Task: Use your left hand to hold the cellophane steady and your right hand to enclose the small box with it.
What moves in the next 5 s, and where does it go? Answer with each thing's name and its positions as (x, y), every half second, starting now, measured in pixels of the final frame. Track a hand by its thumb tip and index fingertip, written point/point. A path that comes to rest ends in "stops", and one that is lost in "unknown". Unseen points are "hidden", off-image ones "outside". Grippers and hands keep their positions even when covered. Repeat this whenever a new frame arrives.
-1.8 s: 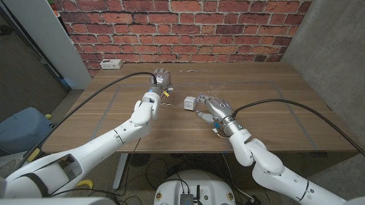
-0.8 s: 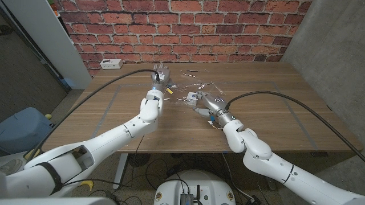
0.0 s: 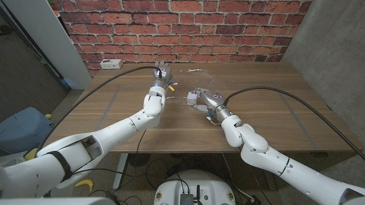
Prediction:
left robot hand: (172, 77)/(168, 63) (173, 78)/(169, 64) (175, 79)/(172, 68) (178, 82)/(177, 77) (177, 86)/(174, 83) (173, 90)/(169, 87) (171, 95)/(167, 92) (170, 99)/(166, 95) stops
right robot hand: (193, 106)/(192, 92) (190, 103)/(191, 91) (189, 101)/(191, 90) (191, 99)/(193, 87) (192, 96)/(195, 85) (194, 93)/(196, 82) (195, 91)/(198, 80) (198, 90)/(200, 80) (201, 97)/(202, 86) (204, 106)/(203, 93) (208, 111)/(205, 98)

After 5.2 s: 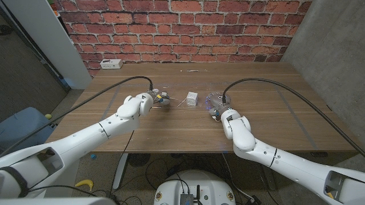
small white box: (192, 99) (192, 99) (192, 98) (191, 98) (186, 97) (182, 96) (181, 95) (178, 93) (175, 90) (173, 91) (172, 91)
clear cellophane sheet: (187, 89) (186, 89) (186, 89) (185, 89) (182, 89) (177, 89) (173, 89) (171, 88) (170, 86) (167, 86) (164, 87)
right robot hand: (209, 111)/(206, 100) (210, 110)/(206, 102) (209, 107)/(206, 102) (206, 103)/(201, 98) (199, 96)/(193, 91) (192, 90)/(187, 85) (187, 85)/(182, 81) (188, 81)/(185, 75) (189, 78)/(186, 72) (181, 79)/(176, 75) (170, 80)/(165, 77)

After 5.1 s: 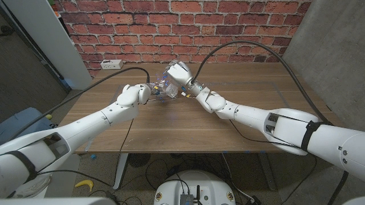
small white box: (172, 91) (170, 92) (168, 93) (167, 96) (166, 96) (164, 97) (162, 98) hidden hidden hidden hidden
clear cellophane sheet: (164, 87) (162, 88) (160, 89) (159, 92) (157, 94) (155, 97) (154, 99) (152, 102) stops
left robot hand: (165, 97)/(164, 92) (165, 97)/(162, 92) (164, 98)/(160, 93) (159, 100)/(153, 94) (150, 95)/(143, 91) (137, 90)/(131, 89) (117, 82)/(112, 81) (111, 79)/(108, 76) (116, 79)/(112, 75) (125, 78)/(122, 76) (129, 82)/(124, 85)
right robot hand: (168, 80)/(163, 77) (163, 84)/(158, 80) (159, 87)/(154, 83) (159, 89)/(154, 83) (157, 90)/(151, 85) (154, 92)/(145, 83) (153, 96)/(145, 90) (149, 104)/(141, 98) (145, 109)/(133, 99) (142, 113)/(133, 100) (141, 111)/(134, 97)

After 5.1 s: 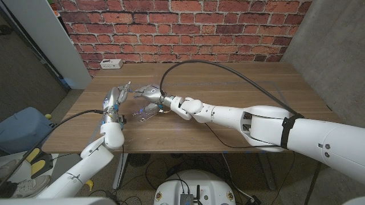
small white box: hidden (161, 101) (161, 101) (161, 100) (163, 99) (169, 98) (171, 97) stops
clear cellophane sheet: (151, 101) (151, 100) (152, 100) (154, 99) (156, 98) (160, 97) (162, 97) stops
left robot hand: (130, 83)/(124, 87) (136, 92)/(128, 93) (140, 98)/(133, 98) (143, 102)/(136, 101) (143, 102)/(137, 100) (143, 102)/(138, 100) stops
right robot hand: (141, 110)/(134, 96) (141, 107)/(135, 91) (143, 104)/(137, 90) (145, 99)/(141, 89) (150, 96)/(149, 88) (156, 98)/(157, 88) (159, 98)/(159, 88) (159, 98)/(159, 90) (159, 97)/(160, 91) (161, 98)/(160, 91) (162, 97)/(161, 90)

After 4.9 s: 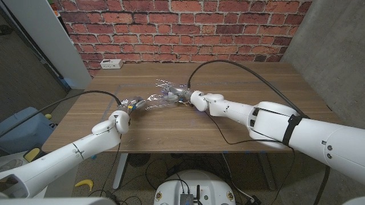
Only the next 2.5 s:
left robot hand: (145, 101)/(140, 99) (146, 100)/(141, 98) (146, 97)/(142, 94) (144, 93)/(140, 88) (138, 85)/(134, 78) (133, 79)/(128, 71)
right robot hand: (162, 98)/(162, 91) (164, 95)/(159, 86) (160, 88)/(159, 81) (161, 80)/(162, 74) (169, 70)/(169, 64) (175, 63)/(176, 56)

